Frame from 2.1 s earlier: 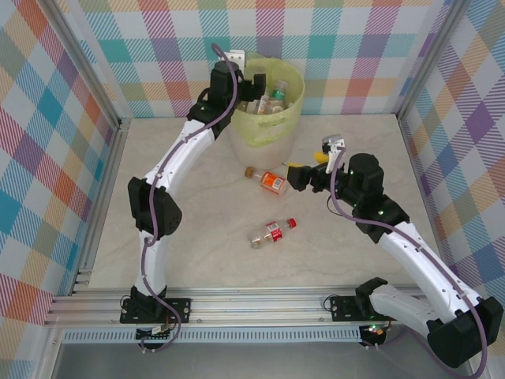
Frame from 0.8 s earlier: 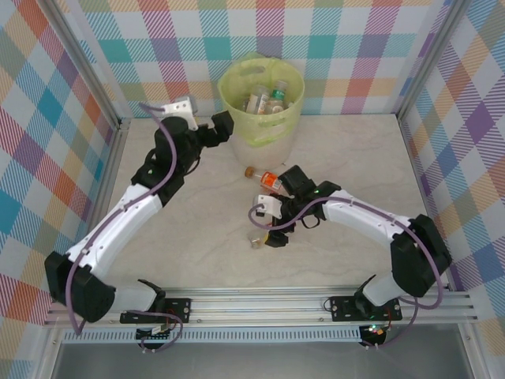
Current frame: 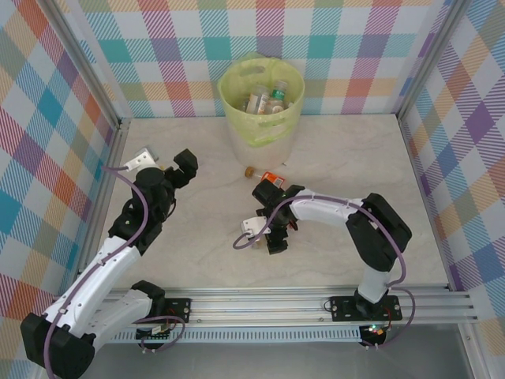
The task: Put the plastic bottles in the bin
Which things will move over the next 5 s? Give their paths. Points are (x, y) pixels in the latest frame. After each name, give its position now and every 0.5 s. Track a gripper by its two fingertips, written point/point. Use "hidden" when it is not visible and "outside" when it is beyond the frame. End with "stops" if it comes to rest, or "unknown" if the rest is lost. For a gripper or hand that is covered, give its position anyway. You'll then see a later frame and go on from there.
clear bottle with red cap: (272, 233) (271, 231) (271, 184) (276, 122) (271, 77) (263, 95) (260, 100) stops
robot's left gripper: (158, 165)/(183, 151) (157, 167)/(182, 152) (162, 168)/(186, 154) (162, 175)/(185, 160) (159, 183)/(182, 167) (154, 184)/(177, 167) (173, 189)/(194, 172) (194, 192)/(215, 176) (216, 196)/(235, 181) (223, 196)/(241, 181) (226, 193)/(244, 178)
robot's right gripper: (270, 246)/(262, 223) (265, 238)/(260, 222) (250, 212)/(252, 195) (264, 125)/(277, 111) (260, 73)/(276, 64) (248, 98)/(267, 78) (258, 103)/(282, 84) (273, 157)/(297, 147) (271, 183)/(292, 177) (269, 185)/(289, 179) (270, 190)/(282, 185)

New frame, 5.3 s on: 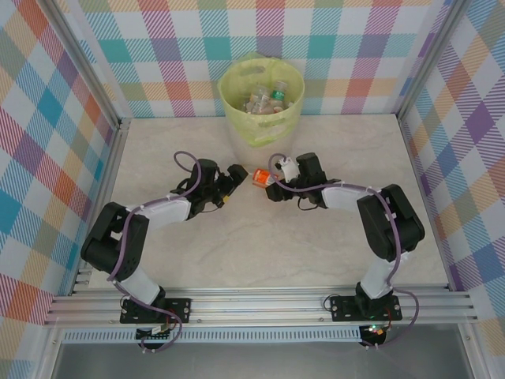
bottle with orange label and gold cap: (260, 177) (252, 176) (246, 153) (238, 110) (230, 73) (228, 82) (232, 90) (235, 91) (235, 91) (236, 93) (242, 101)
robot's left gripper: (230, 190)/(246, 174) (239, 176)/(249, 162) (242, 153)/(249, 145) (209, 68)/(225, 65) (217, 46)/(236, 47) (217, 52)/(235, 55) (207, 58)/(237, 62) (162, 66)/(195, 63) (201, 86)/(222, 72) (219, 55)/(241, 42) (249, 72)/(270, 60)
robot's right gripper: (267, 188)/(278, 182) (256, 187)/(265, 182) (256, 177)/(269, 168) (273, 168)/(294, 152) (285, 172)/(309, 159) (292, 177)/(318, 164) (294, 175)/(321, 165) (303, 168)/(331, 165) (310, 163)/(338, 162) stops

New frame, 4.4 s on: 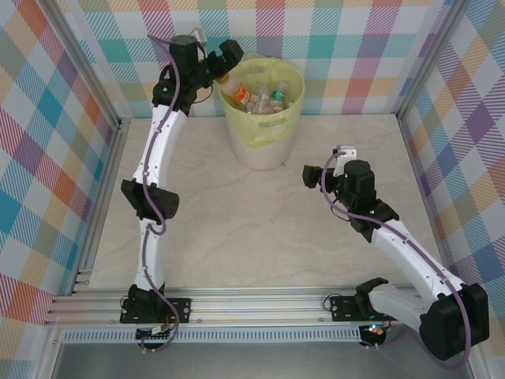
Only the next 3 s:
bottle with orange label and gold cap: (236, 92) (238, 99) (246, 104) stops
robot's left gripper: (219, 65)/(240, 50) (247, 70)/(268, 57) (207, 77)/(234, 70) (136, 127)/(170, 118) (115, 210)/(141, 195) (143, 194)/(170, 187) (157, 184)/(184, 182)
robot's right gripper: (310, 164)/(339, 163) (310, 164)/(339, 163) (320, 164)/(349, 165) (351, 172)/(380, 180) (345, 187)/(371, 194) (335, 181)/(359, 181) (333, 182)/(359, 182)

